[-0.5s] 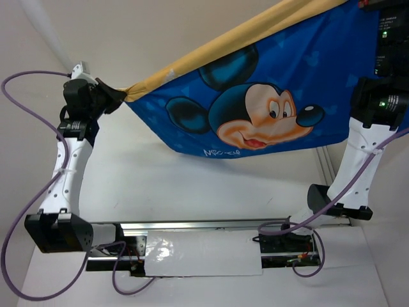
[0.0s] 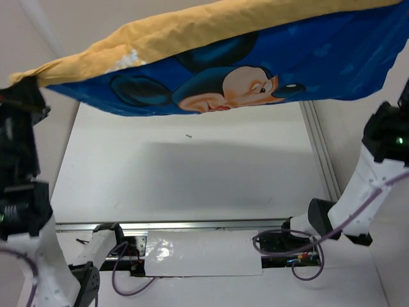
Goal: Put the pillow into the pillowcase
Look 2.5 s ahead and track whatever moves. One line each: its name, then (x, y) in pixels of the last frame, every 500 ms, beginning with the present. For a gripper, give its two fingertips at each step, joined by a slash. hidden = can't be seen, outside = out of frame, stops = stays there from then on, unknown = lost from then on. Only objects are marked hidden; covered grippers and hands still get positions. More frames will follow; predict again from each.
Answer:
blue Mickey Mouse pillowcase: (240, 58) (244, 102) (222, 127) (203, 144) (200, 144) (199, 144)
robot's left gripper: (33, 72)/(33, 72) (27, 71)/(27, 71) (75, 90)/(75, 90) (94, 102)/(111, 93) (97, 115)/(115, 105) (114, 151)/(134, 140)
robot's right gripper: outside outside (342, 27)/(342, 27) (277, 60)/(297, 68) (272, 78)/(293, 83) (281, 107)/(304, 114)

